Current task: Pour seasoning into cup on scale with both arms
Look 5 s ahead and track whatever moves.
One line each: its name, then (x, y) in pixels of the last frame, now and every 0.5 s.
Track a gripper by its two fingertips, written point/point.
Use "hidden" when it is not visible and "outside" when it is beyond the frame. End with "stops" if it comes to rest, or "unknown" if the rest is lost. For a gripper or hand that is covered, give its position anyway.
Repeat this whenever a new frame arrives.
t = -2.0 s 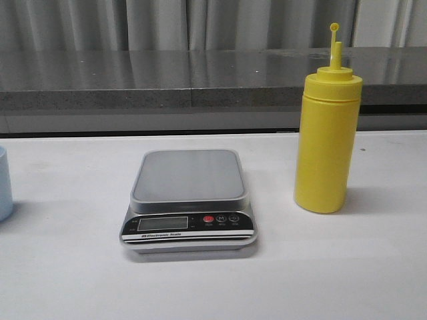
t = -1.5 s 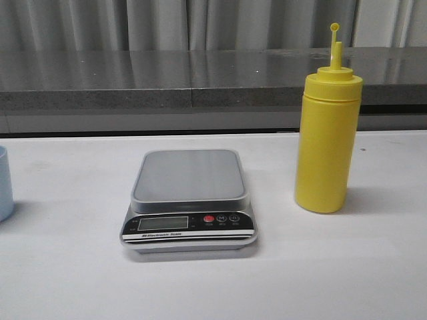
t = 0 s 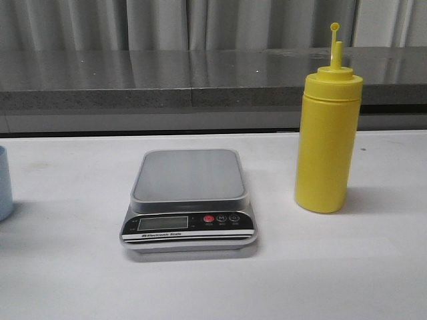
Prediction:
light blue cup: (4, 184) (5, 182) (17, 150) (71, 100) (149, 106) (179, 133) (180, 140) stops
robot's left gripper: outside outside outside (34, 62)/(36, 62) (134, 85)/(136, 85) (157, 123)/(159, 123) (159, 122)/(161, 122) (140, 123)/(180, 123) (113, 44)/(157, 44) outside outside

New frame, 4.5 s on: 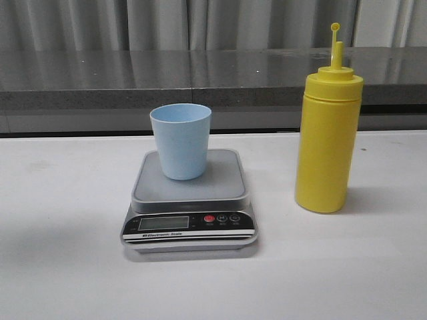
robot's right gripper: outside outside outside outside outside outside outside outside (400, 91)/outside (380, 120)/outside (346, 149)/(395, 140)

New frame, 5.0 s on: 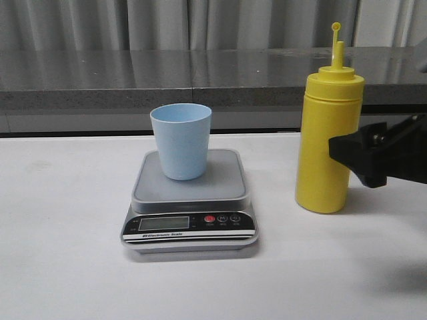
yellow squeeze bottle: (328, 136) (328, 136) (328, 136) (324, 132) (317, 115) (306, 99) (296, 90) (293, 81) (277, 80) (269, 77) (263, 75)
robot's right gripper: (346, 149)/(395, 140) (316, 143)/(360, 134) (300, 143)/(342, 134) (303, 147)/(337, 140) (289, 136)/(321, 124) (295, 117)/(323, 95) (280, 109)/(296, 78) (293, 109)/(301, 74) (279, 106)/(275, 70) (272, 91)/(260, 56) (270, 94)/(252, 62)

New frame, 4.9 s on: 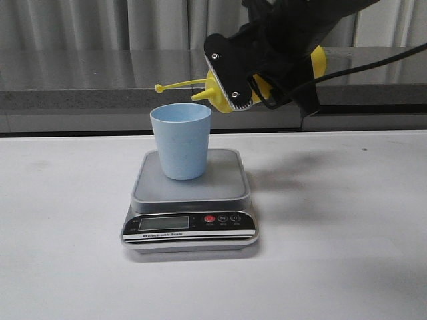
yellow squeeze bottle: (263, 75) (263, 75) (252, 71) (267, 54) (289, 57) (299, 78) (310, 99) (309, 117) (303, 128) (304, 131) (308, 132)
robot's right gripper: (271, 94)/(253, 62) (271, 94)/(253, 62) (262, 102)/(251, 68) (262, 69)/(276, 38) (284, 75)/(315, 58) (301, 106)/(336, 94) (295, 116)/(330, 106) (284, 129)/(317, 119) (279, 144)/(311, 133) (278, 144)/(310, 134) (277, 151)/(317, 138)

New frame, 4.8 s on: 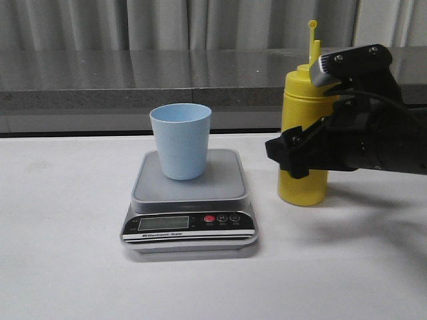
robot's right gripper: (276, 149)/(315, 136) (278, 149)/(319, 136) (295, 155)/(339, 143) (354, 115)/(409, 108) outside outside stops

